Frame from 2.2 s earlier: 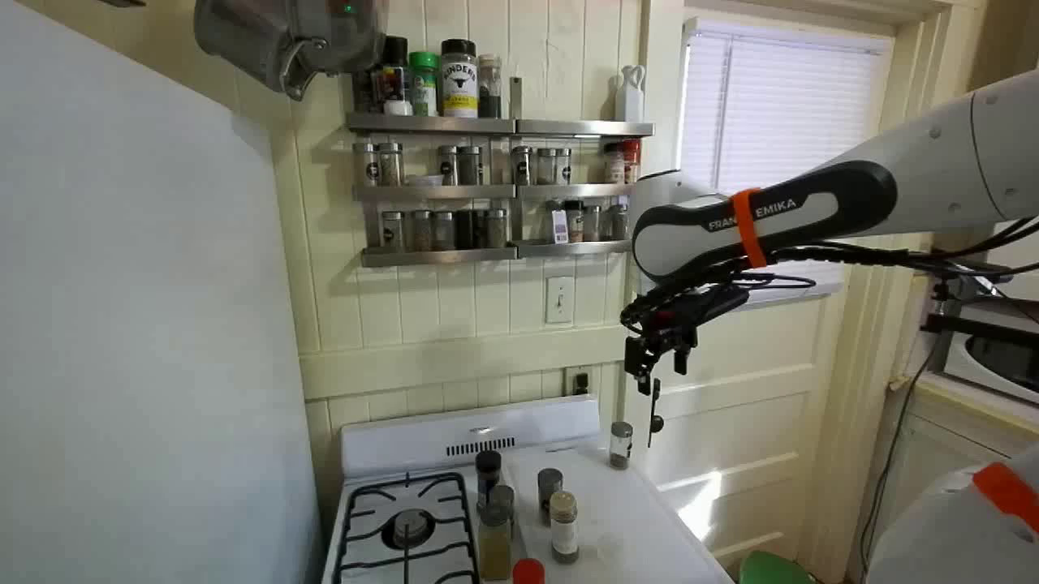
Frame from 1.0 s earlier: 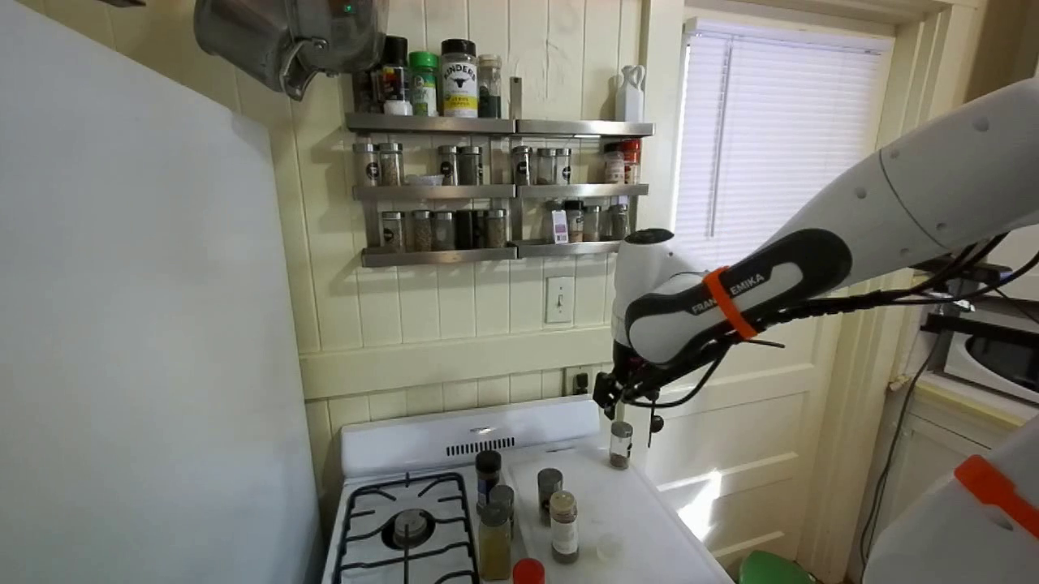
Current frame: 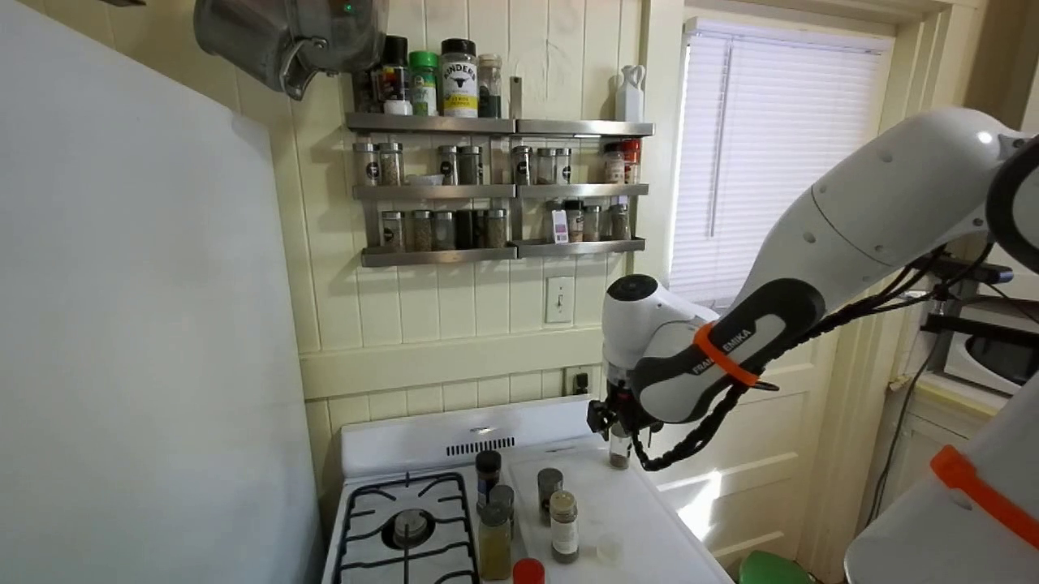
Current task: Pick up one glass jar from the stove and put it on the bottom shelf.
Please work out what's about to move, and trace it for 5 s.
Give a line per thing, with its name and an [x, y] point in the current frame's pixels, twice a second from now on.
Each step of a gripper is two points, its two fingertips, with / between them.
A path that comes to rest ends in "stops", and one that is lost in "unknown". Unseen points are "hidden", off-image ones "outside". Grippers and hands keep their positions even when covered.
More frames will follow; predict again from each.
gripper: [646, 421]/[607, 437] [648, 424]/[607, 437] [650, 421]/[609, 431] [642, 424]/[602, 432] [634, 433]/[594, 440] [637, 443]/[597, 449] [643, 447]/[602, 453] [646, 445]/[606, 451] [644, 444]/[605, 450] [638, 445]/[599, 452] [635, 445]/[597, 451]

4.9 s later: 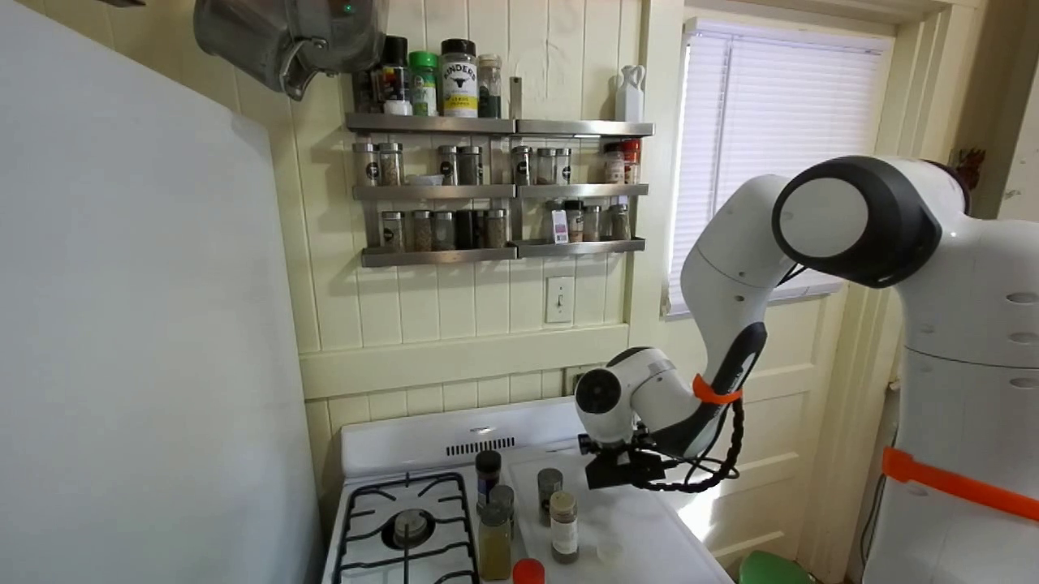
glass spice jar with silver lid: hidden hidden hidden hidden hidden hidden hidden hidden [571, 263] [565, 247] [556, 225]
gripper: [636, 445]/[598, 452] [631, 445]/[596, 451] [623, 446]/[602, 450] [621, 446]/[602, 449] [611, 439]/[591, 443] [606, 408]/[586, 413] [602, 364]/[582, 371] [595, 313]/[575, 321] [589, 282]/[569, 290] [584, 267]/[565, 276] [579, 244]/[559, 252]

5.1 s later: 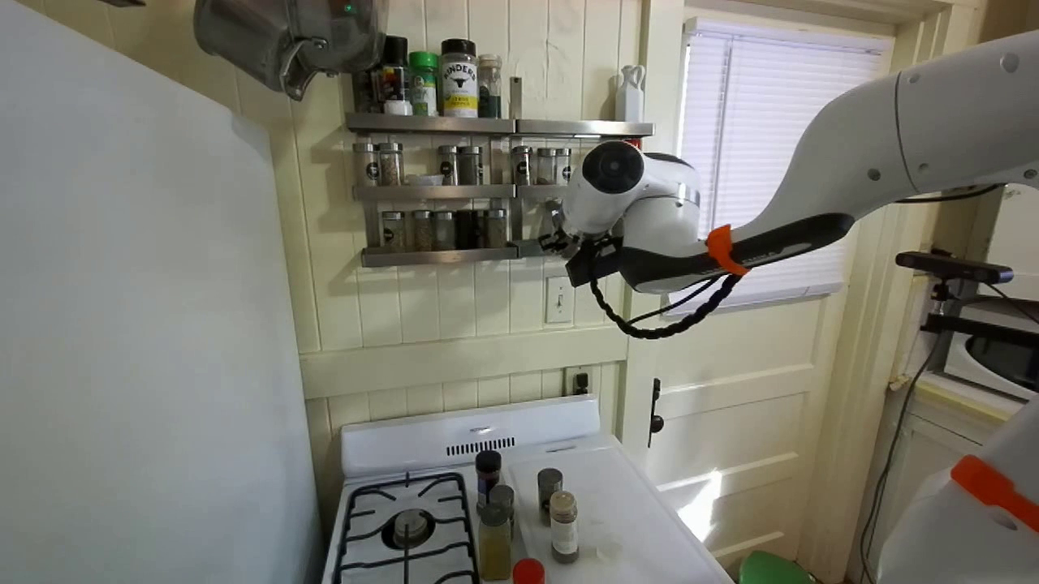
gripper: [578, 243]/[558, 250] [565, 240]/[545, 246] [563, 242]/[543, 247] [566, 231]/[545, 235] [561, 237]/[540, 239] [559, 237]/[538, 237] [561, 235]/[540, 234] [560, 235]/[539, 235] [558, 234]/[537, 234] stops

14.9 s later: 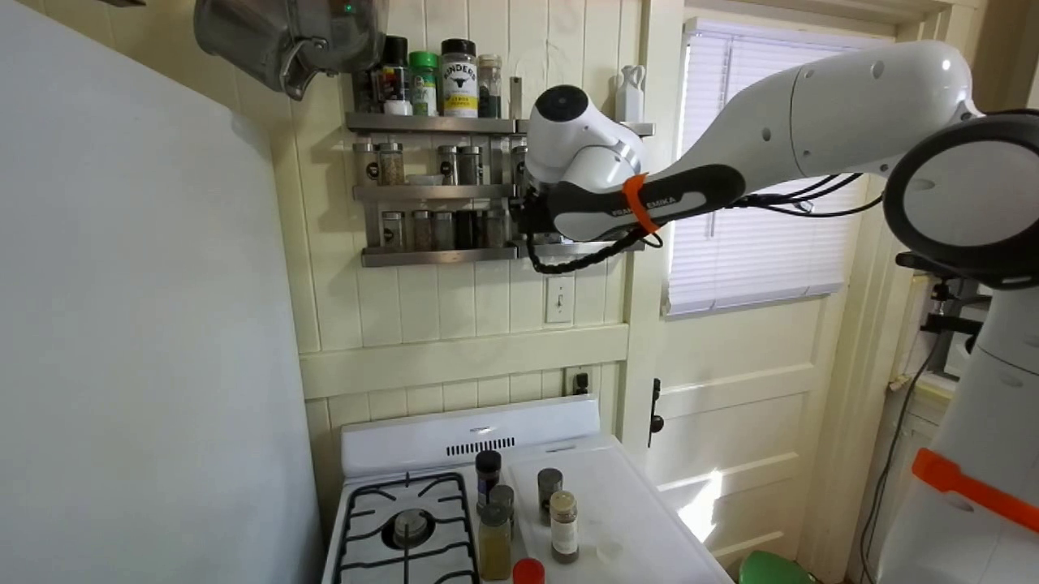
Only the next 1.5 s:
gripper: [554, 226]/[528, 227] [557, 230]/[529, 232] [570, 239]/[533, 240] [572, 270]/[529, 269]

